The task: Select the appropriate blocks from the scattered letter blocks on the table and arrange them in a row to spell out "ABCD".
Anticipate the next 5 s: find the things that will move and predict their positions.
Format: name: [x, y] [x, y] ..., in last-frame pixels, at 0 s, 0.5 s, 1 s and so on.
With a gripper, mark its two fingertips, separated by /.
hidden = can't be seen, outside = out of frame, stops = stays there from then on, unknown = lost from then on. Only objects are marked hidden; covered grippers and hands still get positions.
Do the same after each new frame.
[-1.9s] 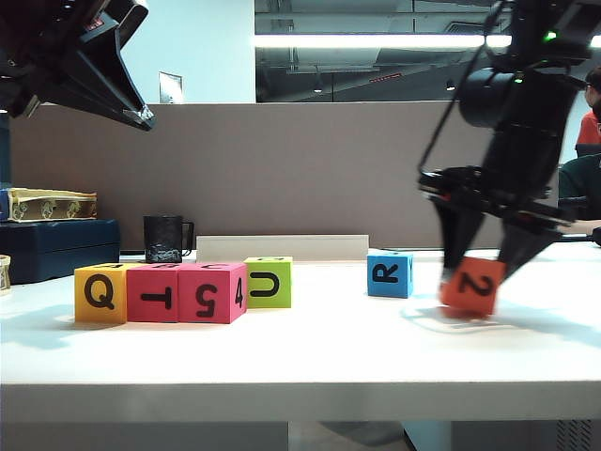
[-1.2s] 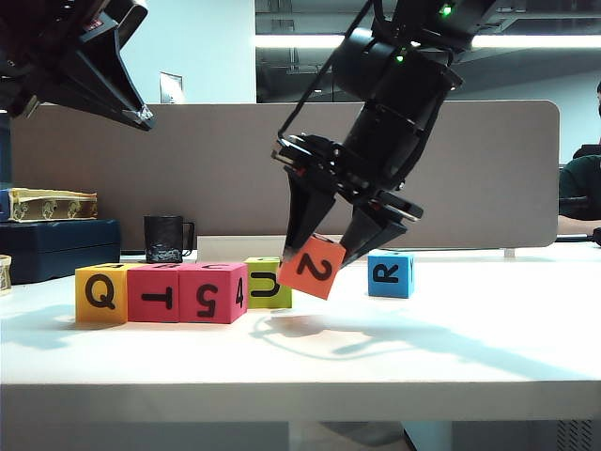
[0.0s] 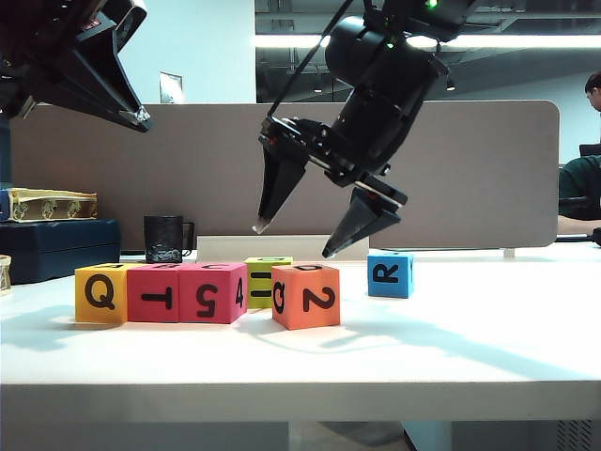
orange letter block: [305, 296] [305, 296] [305, 296] [305, 296] [305, 296] [298, 293] [296, 293] [296, 293] [294, 293] [291, 293] [276, 293]
robot's left gripper: [147, 129]/[147, 128] [146, 130]/[146, 129] [146, 130]/[146, 129] [145, 130]/[146, 129] [145, 131]/[145, 130] [145, 131]/[145, 130] [147, 129]/[148, 128] [143, 67]/[144, 66] [114, 29]/[115, 28] [108, 33]/[109, 32] [108, 33]/[108, 32]
robot's right gripper: [257, 233]/[322, 260] [322, 255]/[333, 257] [362, 278]/[362, 278] [328, 281]/[329, 281] [294, 297]/[295, 297] [282, 287]/[282, 287] [238, 259]/[239, 259] [311, 250]/[312, 251] [326, 265]/[327, 265] [329, 296]/[330, 297] [301, 296]/[301, 296]

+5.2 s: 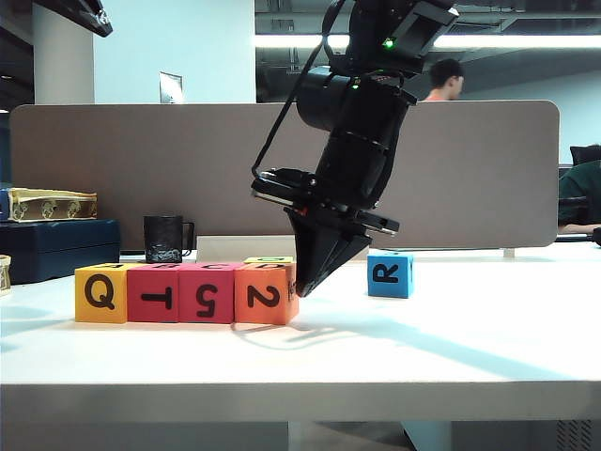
robot's left gripper: [107, 33]/[108, 33] [105, 35]/[106, 34] [88, 46]/[89, 45] [83, 13]/[84, 13] [53, 43]/[54, 43] outside outside outside outside outside outside
robot's right gripper: [298, 296]/[298, 296] [294, 293]/[294, 293] [305, 246]/[305, 246] [304, 109]/[304, 109] [327, 15]/[327, 16] [364, 20]/[365, 20] stops

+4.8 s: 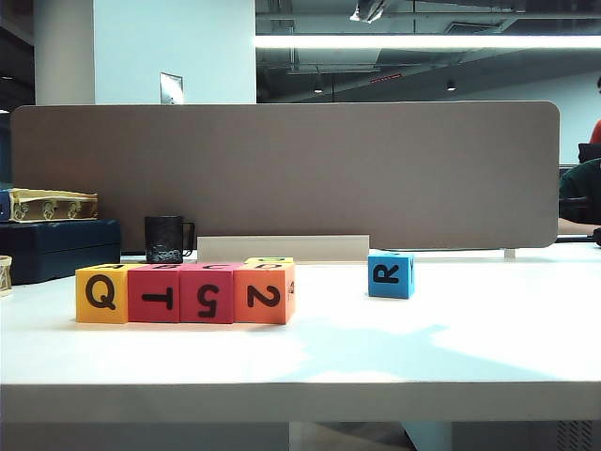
robot's right gripper: [364, 20]/[365, 20] [364, 20]/[365, 20] [364, 20]/[365, 20] [364, 20]/[365, 20] outside outside outside outside outside outside outside

